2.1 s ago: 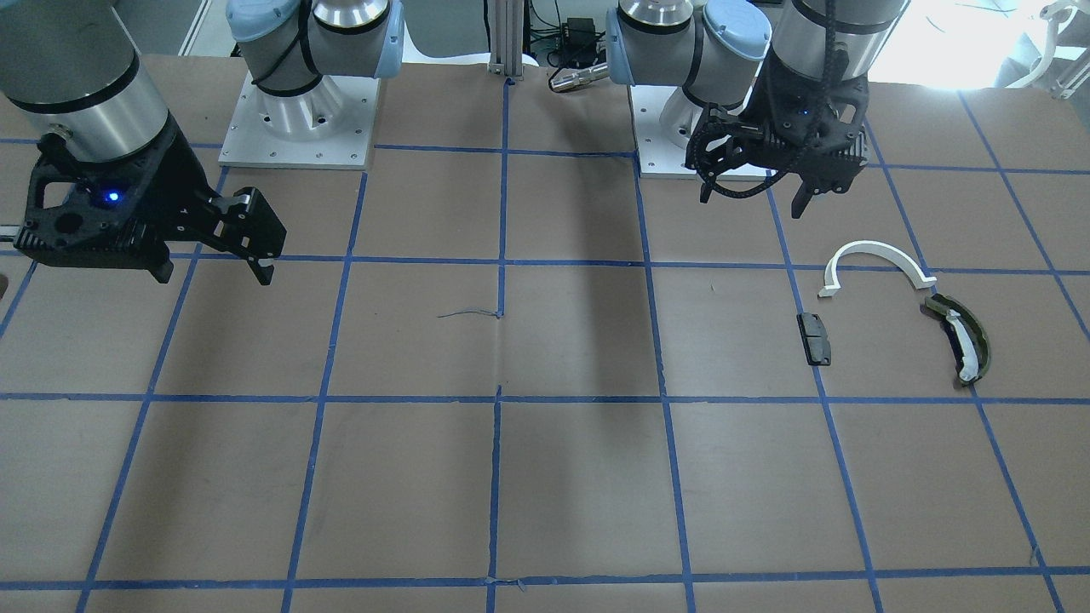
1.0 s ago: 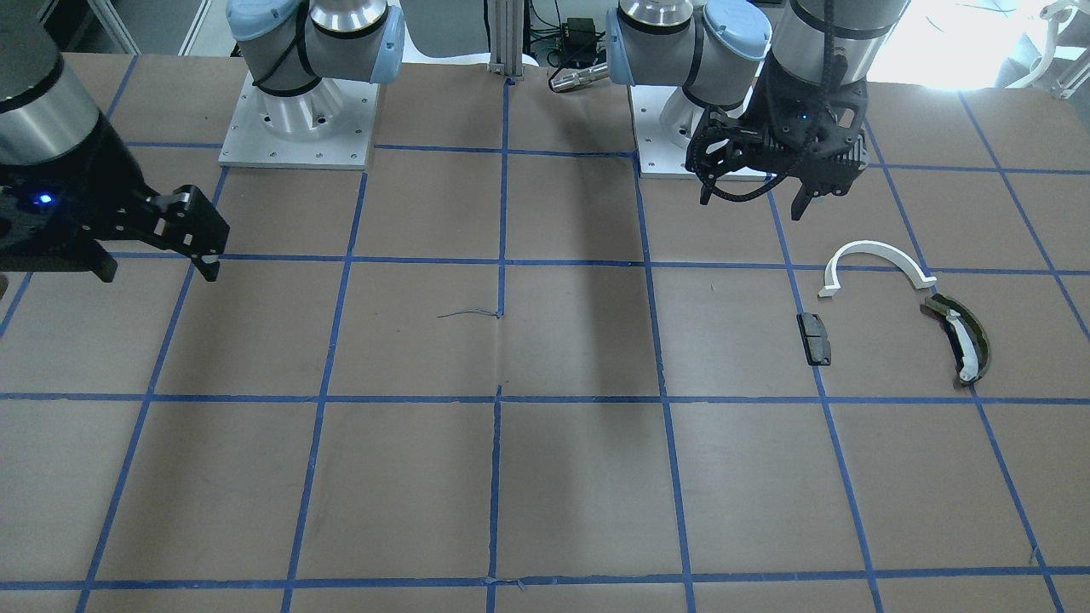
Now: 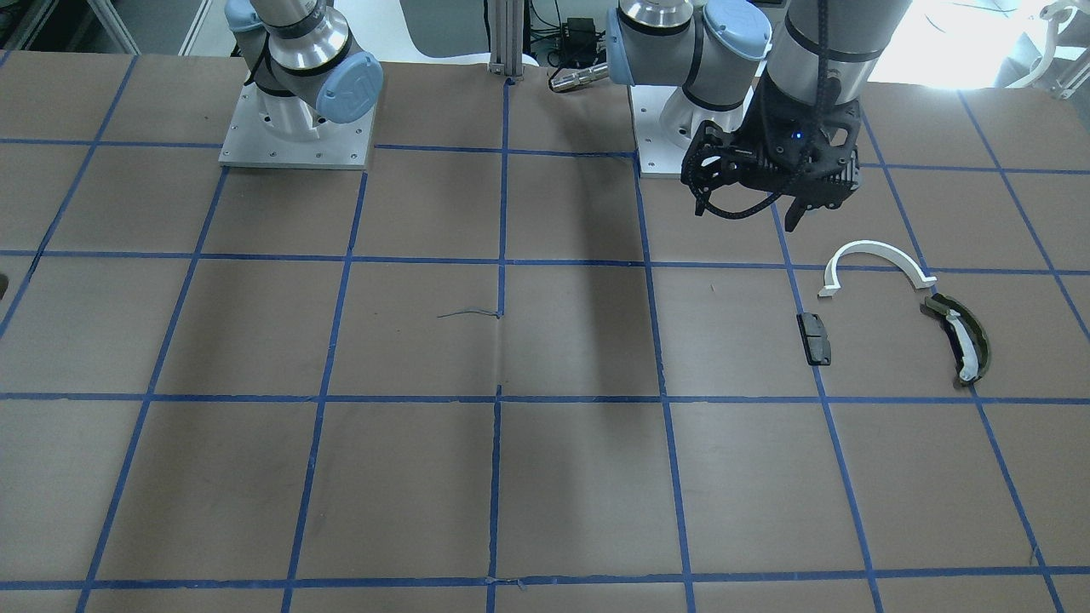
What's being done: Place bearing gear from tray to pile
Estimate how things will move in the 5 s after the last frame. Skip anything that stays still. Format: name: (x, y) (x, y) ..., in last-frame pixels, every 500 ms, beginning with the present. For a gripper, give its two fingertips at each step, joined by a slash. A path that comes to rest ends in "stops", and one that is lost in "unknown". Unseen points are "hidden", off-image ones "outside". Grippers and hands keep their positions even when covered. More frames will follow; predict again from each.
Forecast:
robot's right gripper: outside outside outside outside outside outside outside outside outside (46, 281)/(22, 294) (260, 299)/(239, 309)

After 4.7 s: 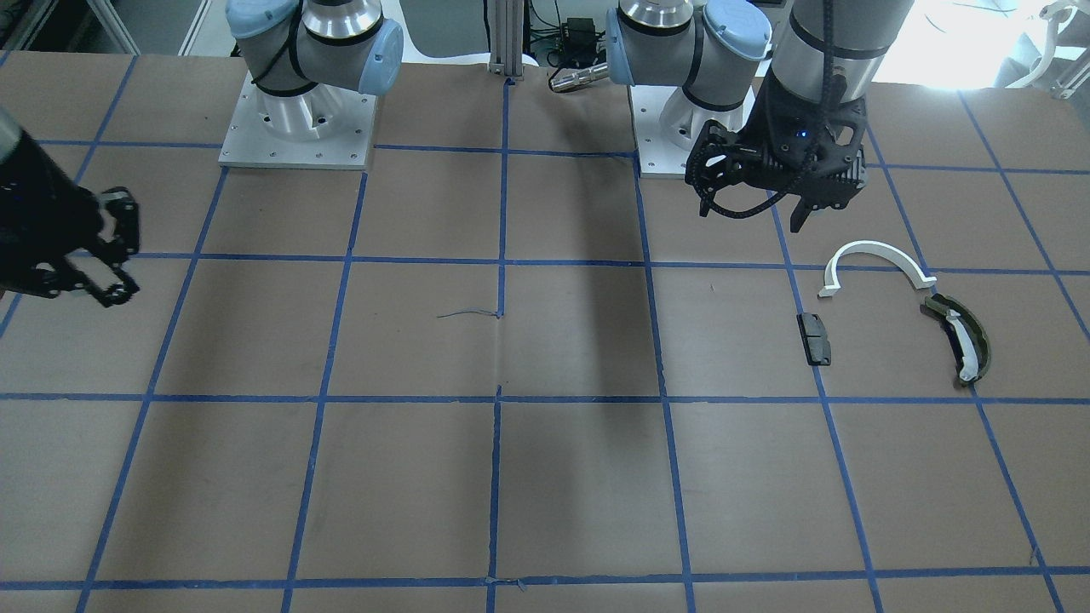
robot's left gripper: (787, 228)/(705, 214) (789, 228)/(707, 215) (789, 229)/(707, 215) (789, 232)/(708, 218) (785, 233)/(704, 219) (631, 274)/(557, 261) (519, 326)/(451, 319) (516, 353)/(452, 352) (519, 363)/(458, 363) (520, 370)/(461, 371) (509, 368)/(462, 369)
robot's right gripper: (123, 288)/(101, 300) (325, 310)/(305, 319) (431, 334)/(413, 340) (489, 352)/(474, 356) (462, 332)/(407, 350) (280, 285)/(210, 324) (52, 248)/outside outside outside outside outside

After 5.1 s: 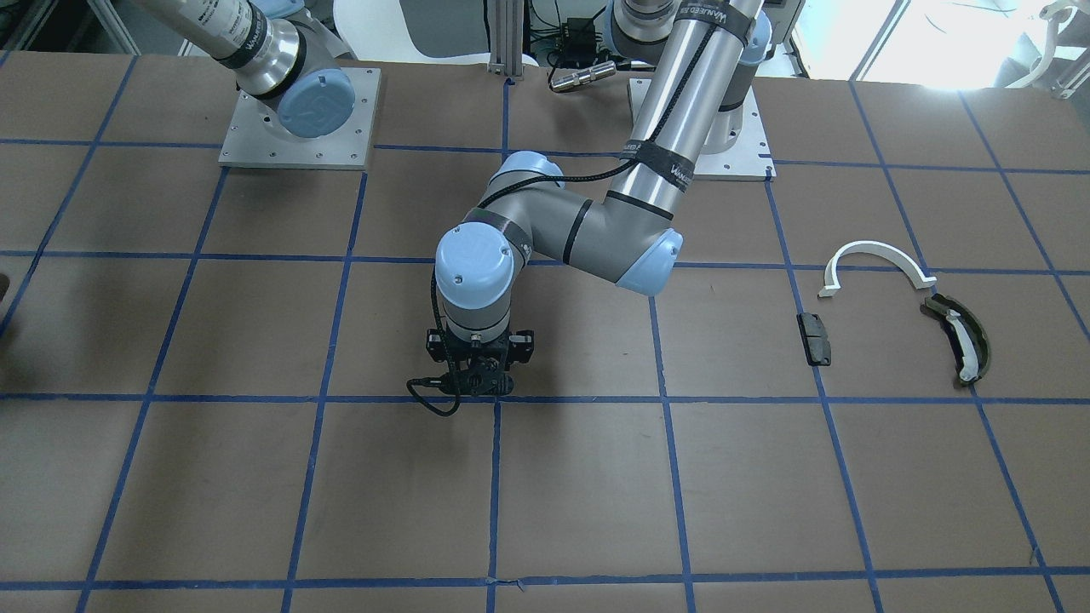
robot's left gripper: (506, 367)/(461, 367) (495, 364)/(468, 364) (499, 366)/(484, 366) (609, 385)/(594, 383) (795, 386)/(779, 383) (892, 349)/(878, 346) (880, 337)/(864, 334) (928, 361)/(871, 351) (905, 378)/(834, 363) (799, 375)/(729, 364) (622, 347)/(557, 342)
robot's right gripper: outside outside outside (15, 305)/outside (223, 310)/(201, 320) (414, 337)/(394, 340) (496, 364)/(480, 366) (507, 368)/(469, 374) (451, 352)/(370, 358) (279, 292)/(187, 287) (238, 269)/(150, 269)

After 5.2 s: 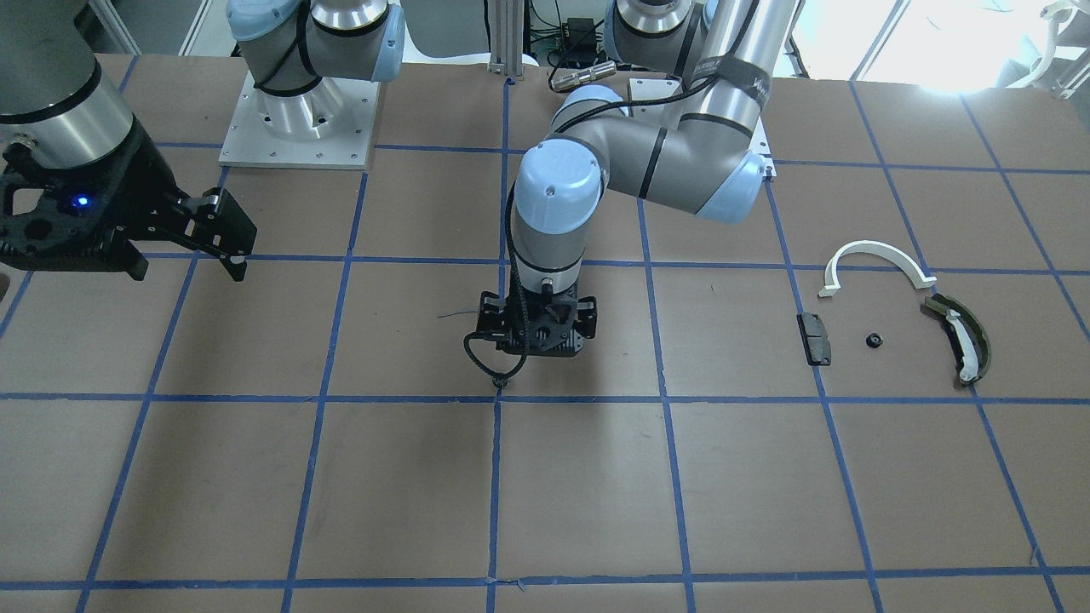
robot's left gripper: (565, 349)/(502, 347) (520, 362)/(461, 358) (511, 380)/(454, 376) (495, 384)/(471, 383) (494, 384)/(473, 383) (503, 383)/(466, 381) (499, 384)/(470, 383) (491, 384)/(482, 384) (508, 389)/(499, 389) (623, 414)/(613, 413) (825, 399)/(815, 397)

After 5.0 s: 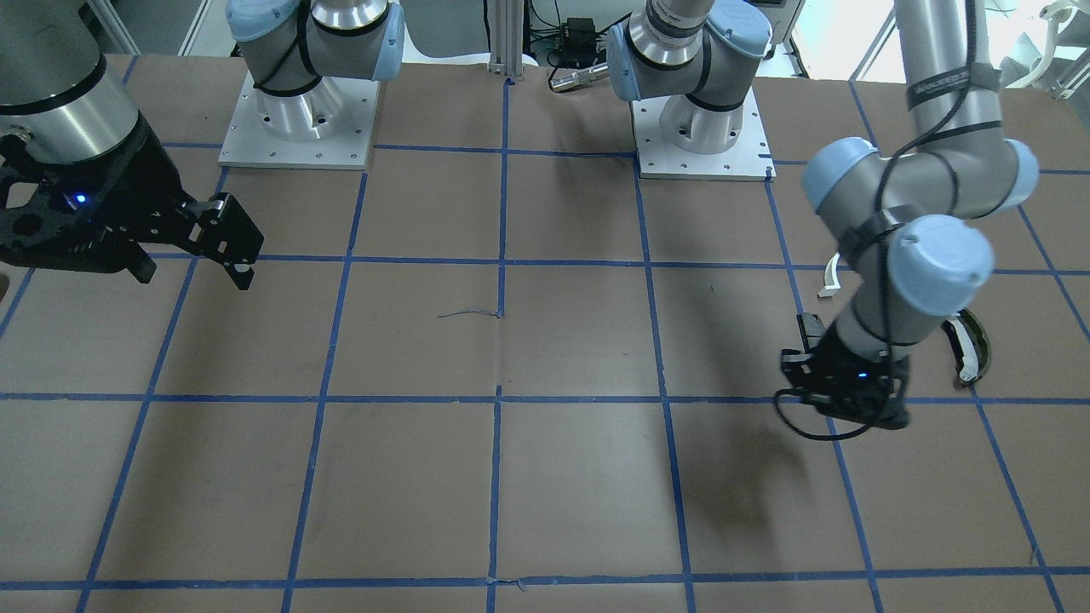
robot's left gripper: (810, 402)/(800, 400) (942, 357)/(933, 355) (924, 329)/(916, 327) (909, 318)/(901, 316) (891, 318)/(883, 317) (900, 331)/(873, 324) (932, 348)/(872, 332) (860, 355)/(784, 342) (719, 284)/(638, 274) (755, 247)/(670, 236) (757, 224)/(672, 222)

